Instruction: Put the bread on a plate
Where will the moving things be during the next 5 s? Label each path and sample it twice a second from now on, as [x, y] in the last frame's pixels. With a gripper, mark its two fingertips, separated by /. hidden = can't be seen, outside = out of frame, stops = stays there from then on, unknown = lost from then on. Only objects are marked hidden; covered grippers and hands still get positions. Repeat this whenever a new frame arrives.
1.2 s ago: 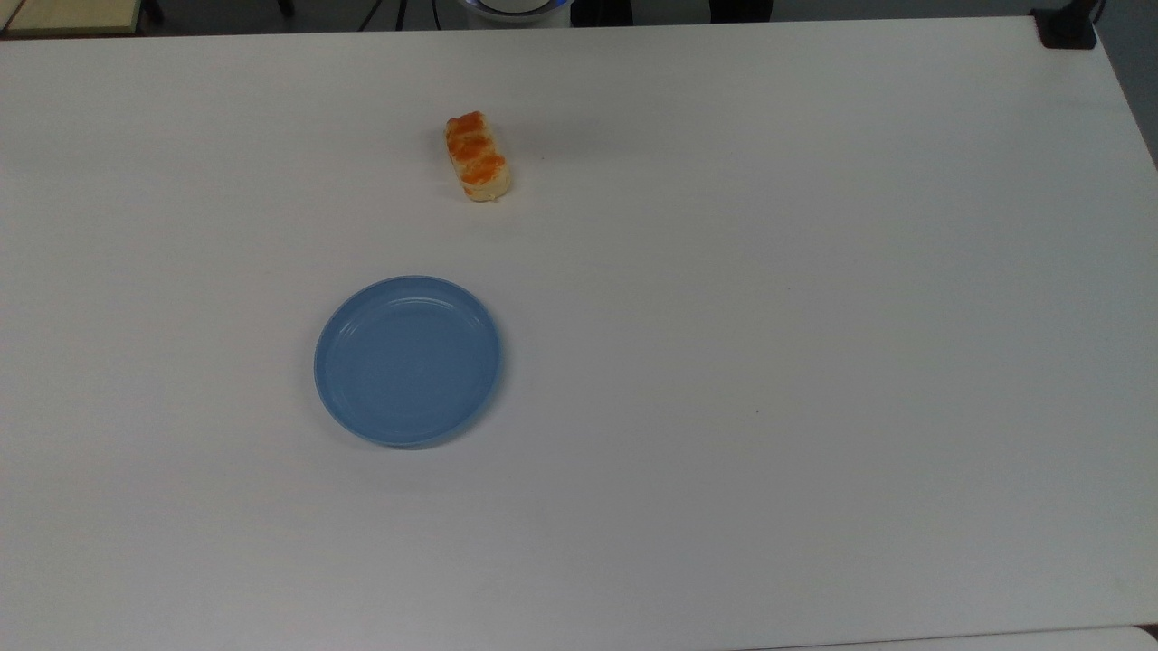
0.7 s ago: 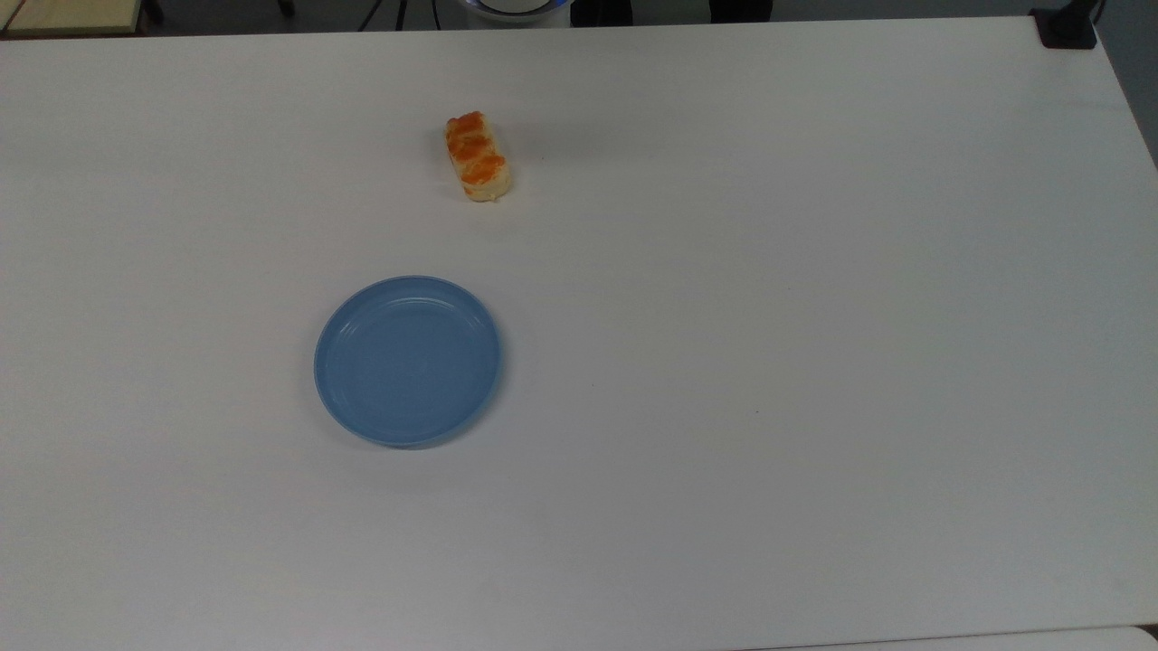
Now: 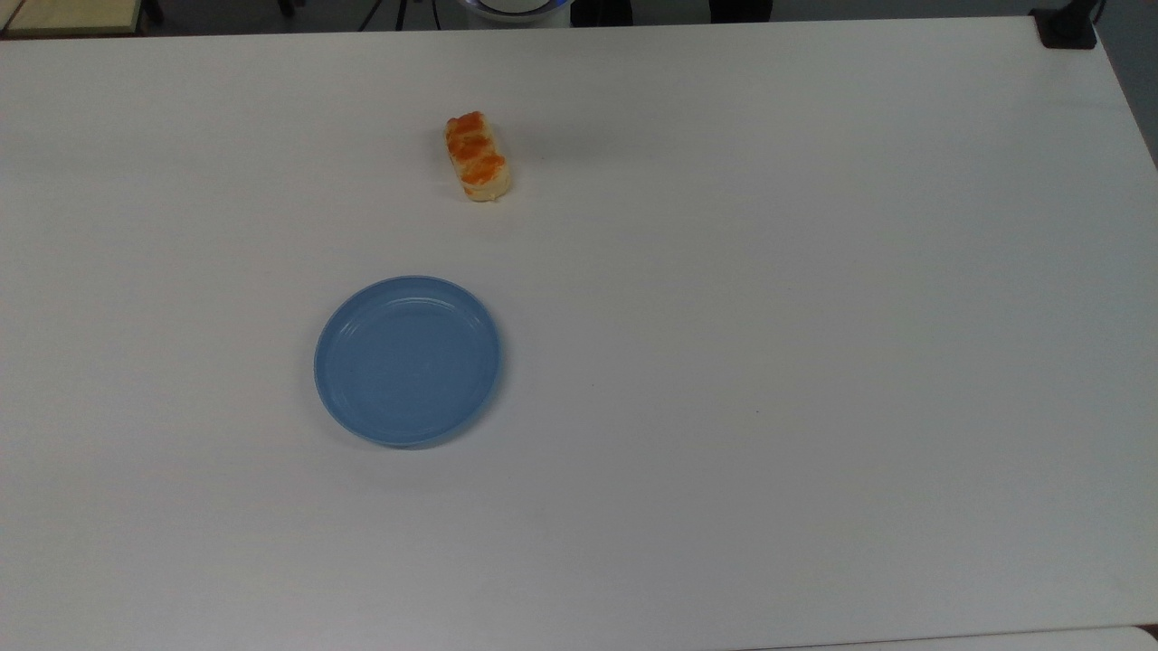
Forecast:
golden bread roll: [478, 157] [478, 157] [478, 157] [478, 157] [478, 157] [478, 157] [478, 157] [478, 157] [475, 157] [467, 158] [411, 169]
black robot gripper: [300, 5]/[418, 0] [302, 9]/[420, 2] [306, 13]/[423, 5] [306, 13]/[422, 5] outside [353, 58]/[444, 42] [428, 114]/[511, 101] [452, 161]/[530, 158] [455, 173]/[511, 175] [450, 170]/[479, 174] [384, 173]/[417, 182]

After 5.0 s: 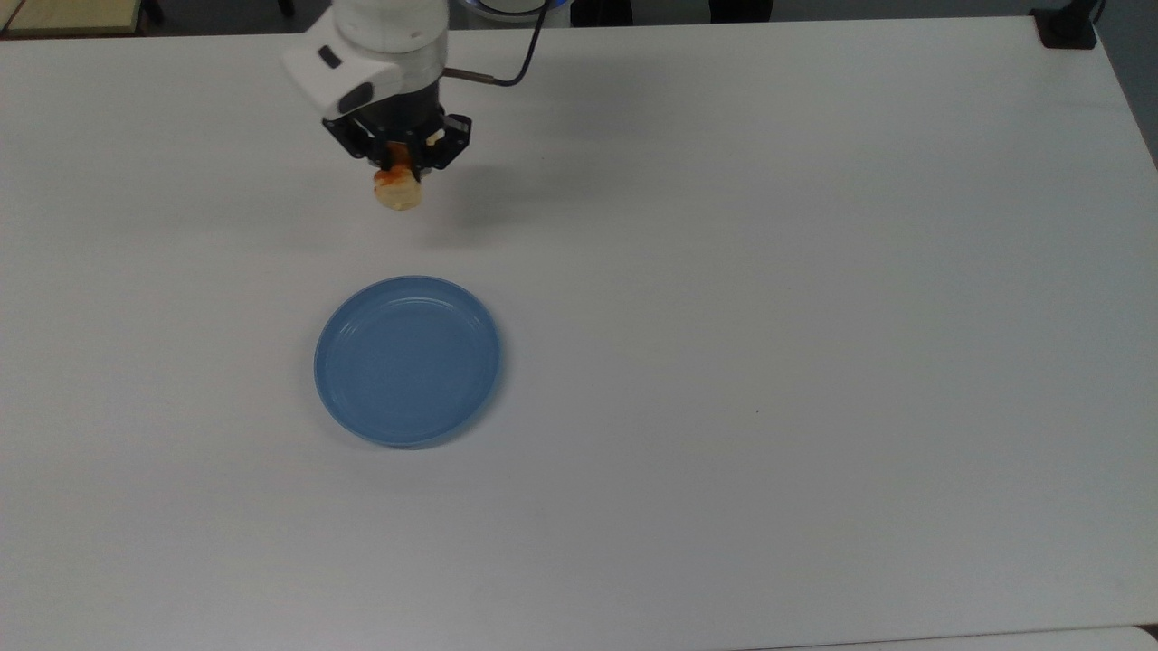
golden bread roll: [413, 166] [382, 240] [385, 304] [405, 350] [405, 367] stops
black robot gripper: [385, 170]/[418, 179] [353, 252]/[385, 265] [355, 316]/[387, 329] [376, 360]/[406, 371] [359, 355]/[428, 378] [330, 308]/[412, 334] [299, 80]/[407, 107] outside [324, 11]/[443, 4] [328, 21]/[447, 16] [335, 36]/[452, 36]

